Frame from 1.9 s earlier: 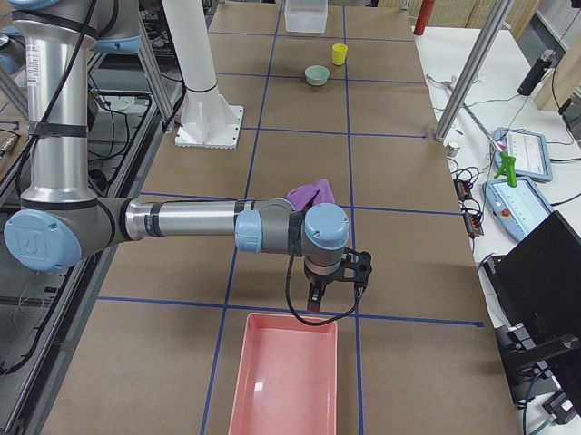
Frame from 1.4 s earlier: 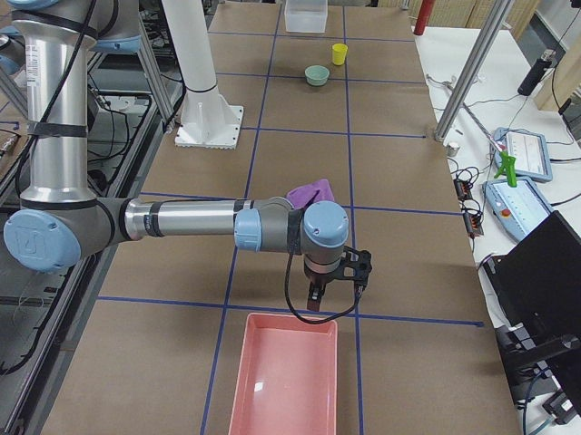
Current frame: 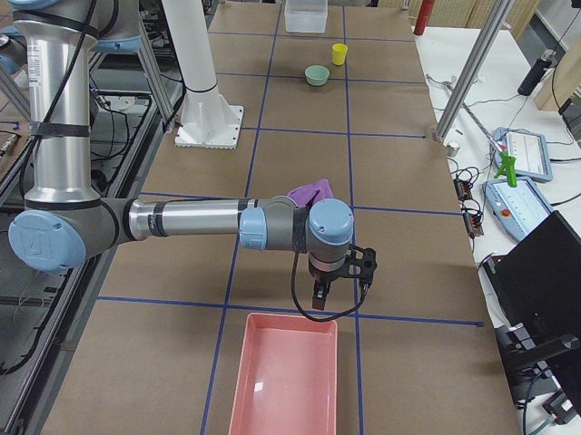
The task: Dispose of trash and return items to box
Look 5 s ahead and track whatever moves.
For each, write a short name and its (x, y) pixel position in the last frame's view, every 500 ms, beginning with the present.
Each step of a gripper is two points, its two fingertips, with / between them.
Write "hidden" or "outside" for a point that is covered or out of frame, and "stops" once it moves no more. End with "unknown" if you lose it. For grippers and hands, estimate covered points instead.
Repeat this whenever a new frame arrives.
yellow cup: (340, 54) (340, 54) (340, 54) (340, 54) (340, 54) (340, 54) (340, 53) (342, 46) (344, 36) (348, 15) hidden
robot's left gripper: outside outside (336, 0)/(339, 7) (333, 25)/(337, 31) (333, 34)/(338, 41) (334, 40)/(338, 46) (332, 46)/(334, 50) (333, 45)/(333, 45) (341, 29)/(341, 29) (346, 8)/(347, 8) outside
robot's right gripper: (327, 271)/(320, 303) (328, 267)/(322, 299) (328, 260)/(322, 292) (329, 257)/(324, 290) (329, 255)/(324, 287) (329, 253)/(324, 285) (328, 252)/(324, 284) (328, 238)/(326, 269) (319, 202)/(321, 229) (313, 184)/(317, 207) (311, 176)/(316, 196)

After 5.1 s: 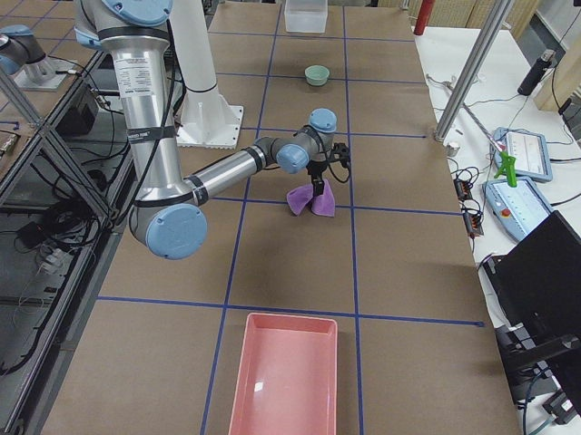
purple cloth: (311, 198) (311, 198) (315, 192) (320, 186) (323, 180) (324, 173) (324, 169) (322, 167) (318, 178) (313, 199) (307, 220)
robot's left gripper: outside outside outside outside outside outside outside (302, 0)/(301, 4) outside outside outside
robot's right gripper: (311, 177)/(316, 196) (311, 184)/(315, 199) (315, 191)/(315, 192) (323, 180)/(323, 180) (325, 171)/(325, 172) (327, 164)/(327, 165) (329, 162)/(329, 163) (326, 158)/(326, 159) (325, 161)/(325, 162) (321, 183)/(321, 183) (311, 209)/(312, 209)

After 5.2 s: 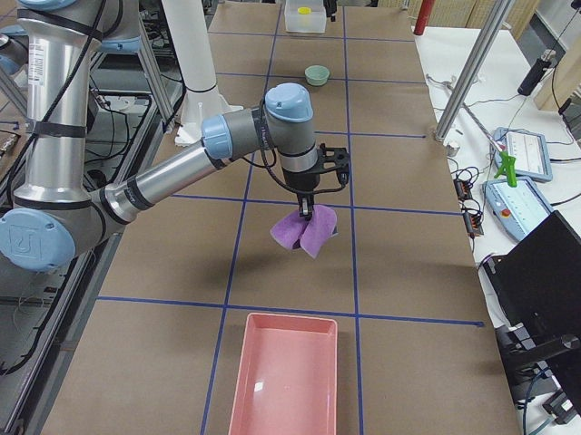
purple cloth: (305, 229) (305, 240) (304, 251) (302, 264) (299, 278) (296, 300) (294, 337) (293, 375) (292, 381) stops
mint green bowl: (317, 75) (317, 75) (317, 75) (316, 74) (316, 73) (319, 63) (331, 35) (342, 8) hidden hidden hidden
robot's left gripper: (326, 10)/(331, 14) (319, 45)/(324, 51) (313, 60)/(317, 67) (311, 63)/(315, 70) (310, 71)/(310, 71) (312, 59)/(312, 59) (330, 31)/(330, 31) outside outside outside outside
robot's right gripper: (310, 218)/(310, 219) (311, 234)/(311, 234) (311, 244)/(311, 244) (309, 248)/(309, 249) (307, 257)/(307, 258) (305, 286)/(305, 286) (302, 343)/(302, 344) (296, 360)/(297, 368) (307, 320)/(309, 354) (323, 273)/(323, 307) (327, 247)/(326, 280)

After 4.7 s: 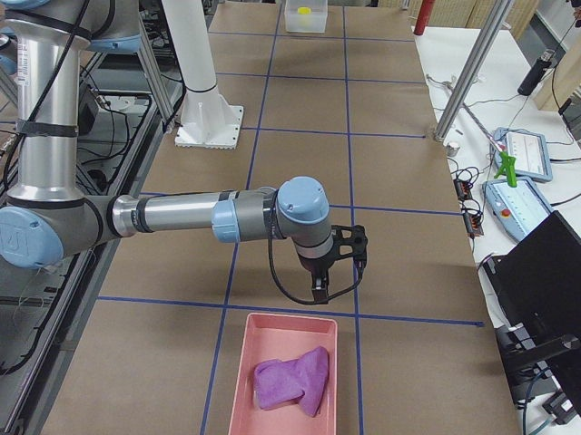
robot's right gripper: (325, 262)/(325, 295) (327, 243)/(326, 275) (326, 239)/(326, 271) (319, 246)/(318, 279) (310, 262)/(307, 294) (308, 268)/(303, 301) (308, 266)/(304, 298) stops

